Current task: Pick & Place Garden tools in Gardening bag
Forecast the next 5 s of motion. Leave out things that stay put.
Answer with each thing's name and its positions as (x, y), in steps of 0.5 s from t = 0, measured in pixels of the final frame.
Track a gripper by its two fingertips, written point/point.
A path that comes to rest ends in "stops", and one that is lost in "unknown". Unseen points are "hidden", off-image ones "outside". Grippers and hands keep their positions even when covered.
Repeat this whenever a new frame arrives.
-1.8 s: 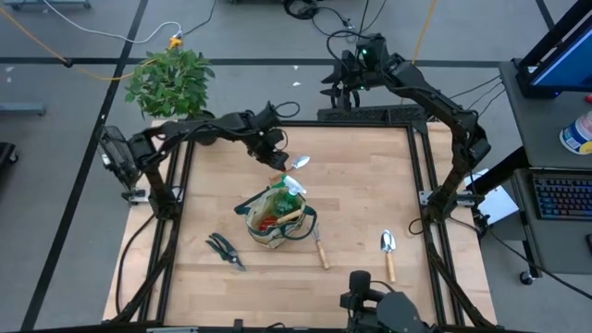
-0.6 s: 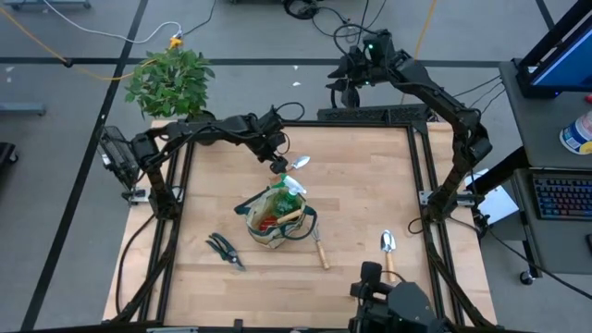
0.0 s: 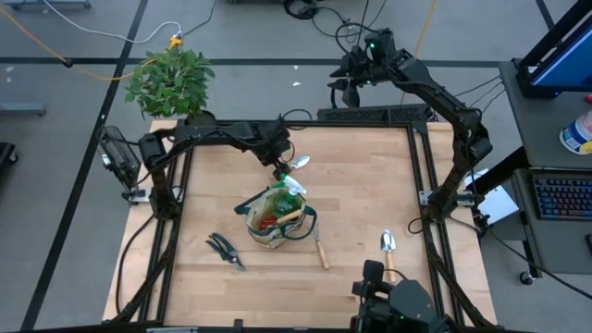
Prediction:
narrow trowel with wooden handle: (290, 168) (290, 168) (290, 167) (287, 117) (293, 104) (287, 122) (267, 143) (265, 146) (268, 154) stops
robot's left gripper: (276, 162)/(286, 175) (271, 176)/(277, 186) (271, 174)/(273, 176) (274, 129)/(276, 131) (285, 117)/(287, 119) (292, 143)/(293, 145) (260, 161)/(262, 161) (257, 162)/(260, 163) (264, 168)/(266, 168) stops
robot's right gripper: (328, 84)/(329, 76) (328, 86)/(330, 78) (328, 86)/(330, 79) (328, 87)/(330, 79) (327, 87)/(329, 80) (309, 111)/(310, 105) (296, 124)/(295, 113) (281, 144)/(279, 133) (274, 155)/(270, 148) (270, 157)/(266, 149) (269, 157)/(267, 151)

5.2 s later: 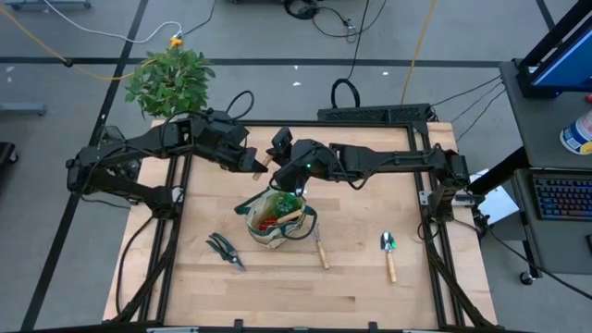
narrow trowel with wooden handle: (268, 156) (269, 158) (273, 161) (277, 163) (280, 166) (272, 189) (258, 204) (258, 203) (261, 200) (264, 199) (262, 207)
robot's left gripper: (265, 169)/(267, 169) (264, 165)/(268, 166) (257, 149)/(264, 157) (227, 133)/(239, 143) (233, 150)/(240, 165) (236, 180)/(237, 198) (236, 200)/(236, 219) (236, 206)/(234, 223) (230, 199)/(228, 216) stops
robot's right gripper: (269, 156)/(267, 152) (271, 158)/(270, 155) (279, 159)/(277, 156) (278, 144)/(278, 140) (273, 164)/(272, 158) (265, 188)/(263, 183) (250, 204)/(248, 200) (251, 205)/(250, 201) (254, 202)/(255, 198) (257, 196)/(258, 193) (259, 207)/(261, 203)

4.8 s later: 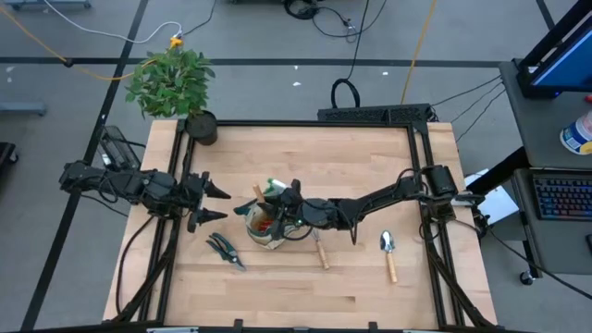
narrow trowel with wooden handle: (265, 203) (259, 211) (254, 219) stops
robot's right gripper: (258, 203)/(260, 200) (259, 208)/(261, 203) (258, 213)/(262, 204) (263, 211)/(266, 202) (302, 235)/(303, 227) (331, 248)/(329, 240) (332, 237)/(328, 231) (329, 248)/(321, 241) (325, 257)/(315, 254) (328, 264)/(318, 262) (328, 265)/(318, 262)

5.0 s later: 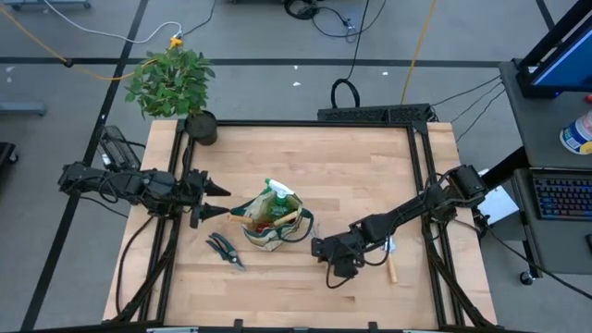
hand fork with wooden handle: (319, 245) (321, 245) (321, 245) (321, 245) (323, 245) (324, 244) (329, 240) (329, 240) (319, 245) (308, 245) (288, 220)
robot's right gripper: (328, 265)/(318, 262) (329, 263)/(320, 260) (329, 263)/(320, 260) (330, 264)/(321, 261) (327, 265)/(318, 262) (324, 262)/(319, 260) (320, 256)/(318, 254) (321, 248)/(320, 246) (315, 247)/(315, 244) (293, 236)/(292, 233) (291, 188)/(290, 186)

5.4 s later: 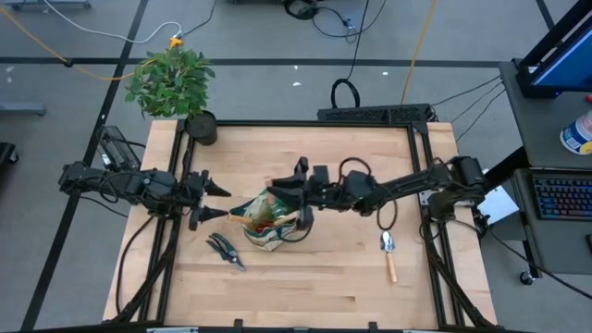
hand fork with wooden handle: (273, 201) (266, 204) (259, 207) (258, 204) (255, 207) (250, 216) stops
robot's left gripper: (232, 195)/(229, 213) (229, 202)/(222, 222) (226, 202)/(219, 222) (227, 204)/(220, 223) (227, 205)/(220, 223) (227, 205)/(219, 224) (227, 205)/(219, 224) (227, 207)/(219, 226) (226, 208)/(218, 226) stops
robot's right gripper: (268, 186)/(268, 183) (250, 190)/(250, 187) (248, 195)/(249, 192) (250, 193)/(251, 190) (245, 196)/(246, 193) (243, 203)/(246, 194) (250, 206)/(254, 193) (294, 216)/(298, 203) (335, 236)/(339, 225) (374, 257)/(380, 248) (399, 265)/(403, 254)

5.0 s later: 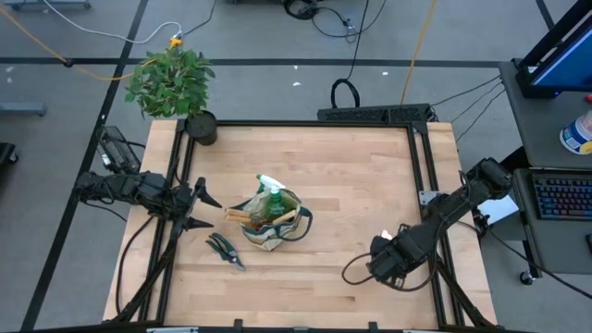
wide trowel with wooden handle: (389, 255) (389, 255) (389, 255) (389, 256) hidden hidden hidden (290, 223) (271, 203) (261, 203) (260, 212)
robot's right gripper: (399, 265)/(403, 254) (400, 258)/(394, 248) (401, 256)/(392, 249) (396, 262)/(386, 257) (389, 269)/(380, 264) (379, 266)/(376, 263) (333, 248)/(332, 244) (282, 222)/(282, 218) (259, 180)/(260, 177) (253, 196)/(255, 192) (251, 208)/(251, 204)

